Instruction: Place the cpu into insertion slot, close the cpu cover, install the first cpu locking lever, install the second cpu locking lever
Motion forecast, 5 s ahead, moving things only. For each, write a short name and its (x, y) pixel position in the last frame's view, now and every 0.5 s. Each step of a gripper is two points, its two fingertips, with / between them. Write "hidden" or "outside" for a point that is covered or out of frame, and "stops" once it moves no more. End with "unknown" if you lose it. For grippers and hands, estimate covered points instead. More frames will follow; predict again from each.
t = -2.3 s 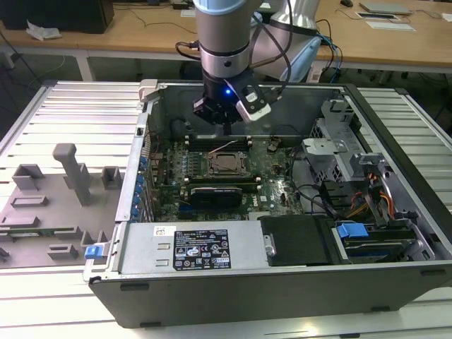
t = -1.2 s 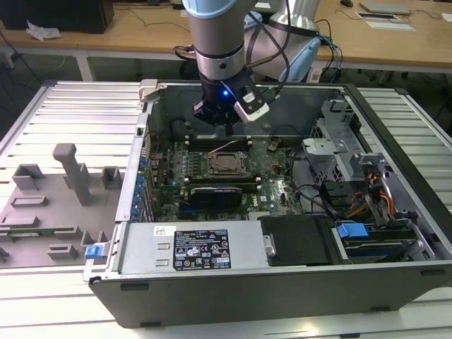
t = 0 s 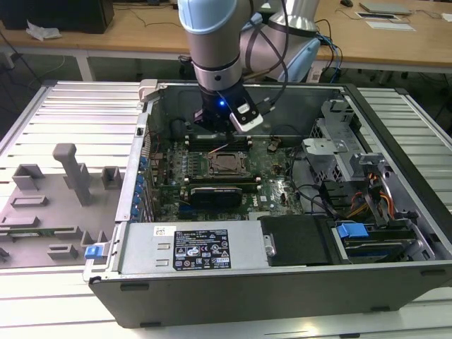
gripper: (230, 141)/(230, 141) (229, 143)/(229, 143) (229, 144)/(229, 144) (231, 145)/(231, 146) (232, 146)/(232, 146) (232, 145)/(231, 145) (231, 146)/(231, 146) (231, 146)/(231, 146) (231, 148)/(231, 148) stops

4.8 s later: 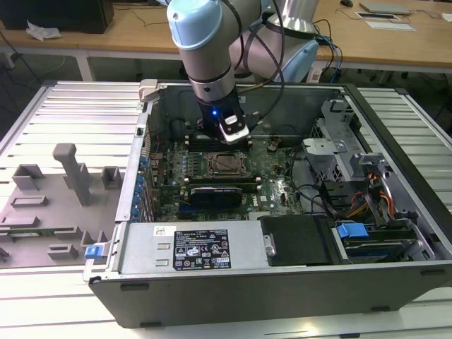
gripper: (232, 149)/(232, 149) (232, 150)/(232, 150) (232, 151)/(232, 151) (233, 151)/(232, 151) (233, 151)/(232, 151) (233, 148)/(233, 148) (234, 150)/(234, 150) (234, 154)/(234, 154) (229, 155)/(228, 155) (228, 157)/(228, 157) (229, 161)/(228, 161)

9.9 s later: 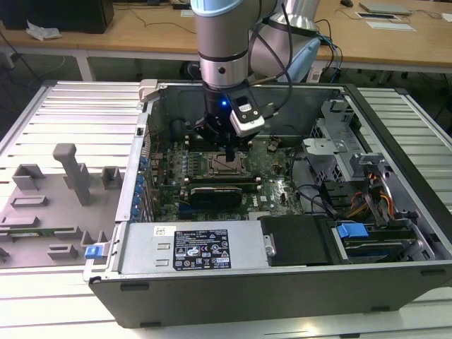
gripper: (230, 159)/(230, 159) (231, 164)/(231, 164) (230, 168)/(230, 168) (225, 170)/(225, 170) (224, 170)/(224, 170) (222, 170)/(221, 170) (218, 171)/(218, 171) (217, 173)/(217, 173) stops

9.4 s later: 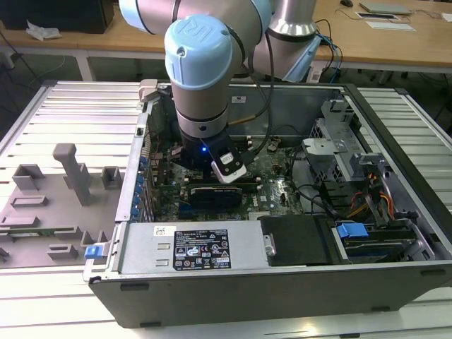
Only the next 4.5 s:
gripper: (207, 176)/(207, 176) (207, 175)/(207, 175) (208, 172)/(208, 172) (212, 173)/(211, 173) (221, 173)/(221, 173) (222, 170)/(221, 170) (222, 167)/(221, 167) (221, 165)/(221, 165) (222, 161)/(222, 161) (223, 160)/(223, 161)

